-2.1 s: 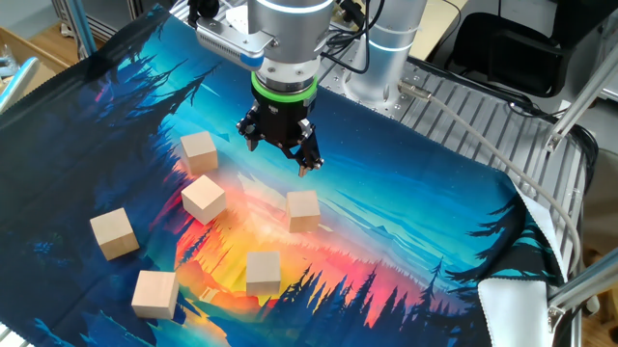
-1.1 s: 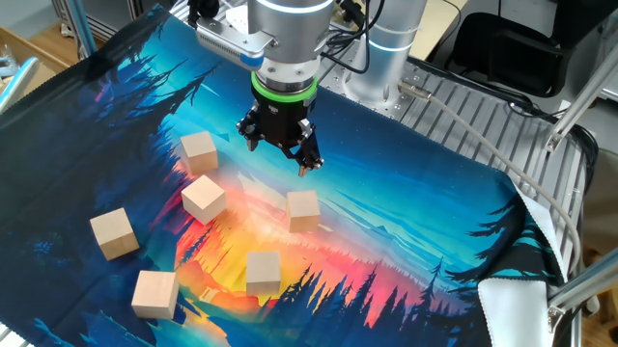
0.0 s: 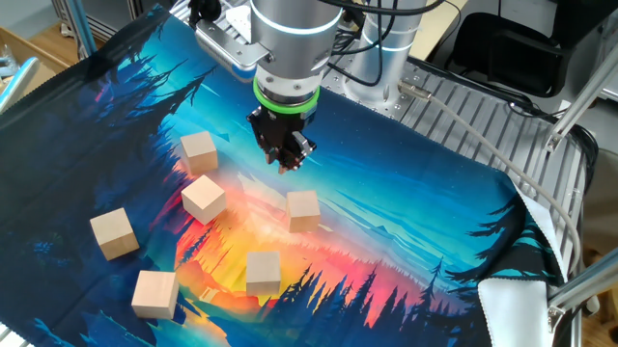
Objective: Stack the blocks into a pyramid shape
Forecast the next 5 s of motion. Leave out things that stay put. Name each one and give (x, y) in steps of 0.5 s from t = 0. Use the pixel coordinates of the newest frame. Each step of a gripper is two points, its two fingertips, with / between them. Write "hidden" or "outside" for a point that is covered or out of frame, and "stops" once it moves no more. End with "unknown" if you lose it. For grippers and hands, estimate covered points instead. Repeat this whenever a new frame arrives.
gripper: (284, 168)/(272, 158) (269, 165)/(269, 165) (253, 169)/(253, 169) (248, 177)/(238, 169) (241, 184)/(225, 172) (233, 192)/(216, 180) (230, 193)/(214, 182) (229, 194)/(212, 182) (232, 196)/(216, 184) (244, 197)/(228, 184) (243, 198)/(228, 184)

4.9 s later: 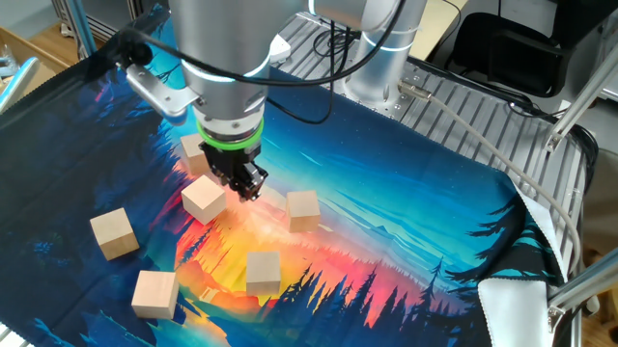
light wooden cube: (204, 200) (204, 200) (204, 200) (204, 200) (204, 200) (204, 200) (204, 200) (208, 202) (212, 205) (217, 208) (222, 213)
gripper: (244, 196)/(229, 183) (244, 196)/(229, 182) (232, 197)/(216, 185) (223, 194)/(206, 182) (208, 192)/(191, 181) (212, 197)/(191, 181) (217, 207)/(188, 185) (217, 206)/(189, 186) (215, 206)/(194, 190) (228, 213)/(206, 196) (234, 219)/(212, 201)

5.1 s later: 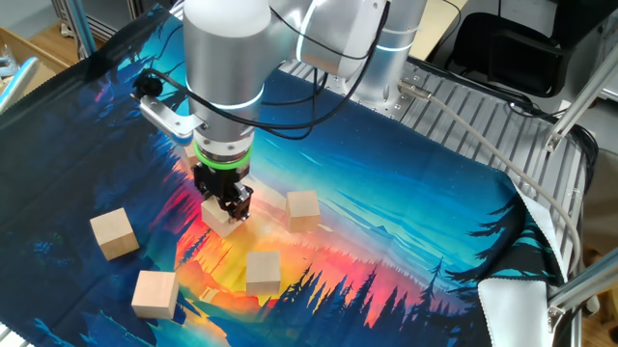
gripper: (235, 219)/(213, 202) (239, 220)/(217, 200) (250, 221)/(214, 189) (248, 230)/(226, 202) (246, 240)/(231, 214) (246, 240)/(233, 213) (244, 241)/(234, 213) (244, 240)/(235, 212) (245, 239)/(235, 212) (251, 246)/(239, 219) (260, 263)/(253, 235)

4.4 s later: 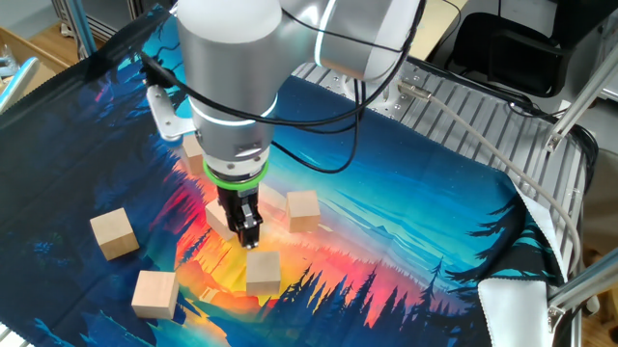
greyish wooden cube: (264, 273) (264, 273) (264, 273) (264, 273) (264, 273) (264, 273) (264, 271) (264, 268) (263, 264) (260, 258) (258, 252)
gripper: (246, 242)/(235, 215) (257, 253)/(248, 226) (262, 276)/(256, 248) (265, 280)/(260, 250) (266, 283)/(262, 252) (267, 287)/(261, 246) (266, 290)/(260, 251) (266, 285)/(260, 255) (268, 273)/(258, 246) (268, 264)/(256, 238) (263, 263)/(254, 236)

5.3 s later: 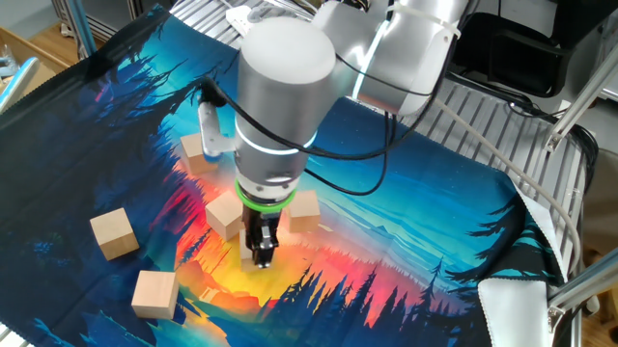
greyish wooden cube: (257, 250) (259, 242) (261, 234) (258, 233) (256, 232) stops
gripper: (258, 259)/(254, 232) (257, 247)/(262, 221) (255, 240)/(268, 217) (247, 235)/(266, 216) (245, 236)/(263, 216) (245, 236)/(263, 216) (244, 237)/(262, 218) (241, 237)/(260, 218) (242, 237)/(260, 217) (238, 241)/(261, 217) (236, 243)/(265, 207)

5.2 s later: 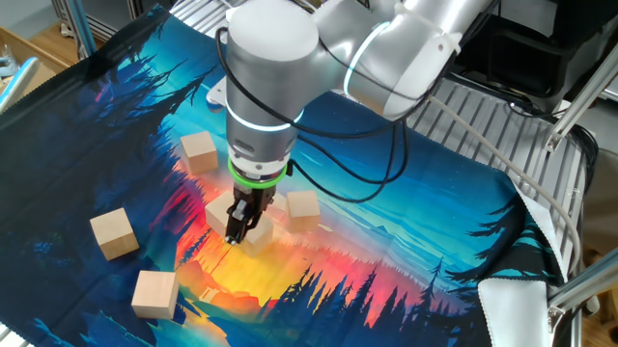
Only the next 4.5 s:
gripper: (237, 239)/(263, 204) (239, 236)/(262, 206) (239, 241)/(261, 212) (242, 239)/(259, 216) (242, 239)/(258, 217) (241, 239)/(258, 217) (240, 240)/(257, 218) (240, 241)/(257, 218) (238, 238)/(258, 206) (246, 221)/(253, 194)

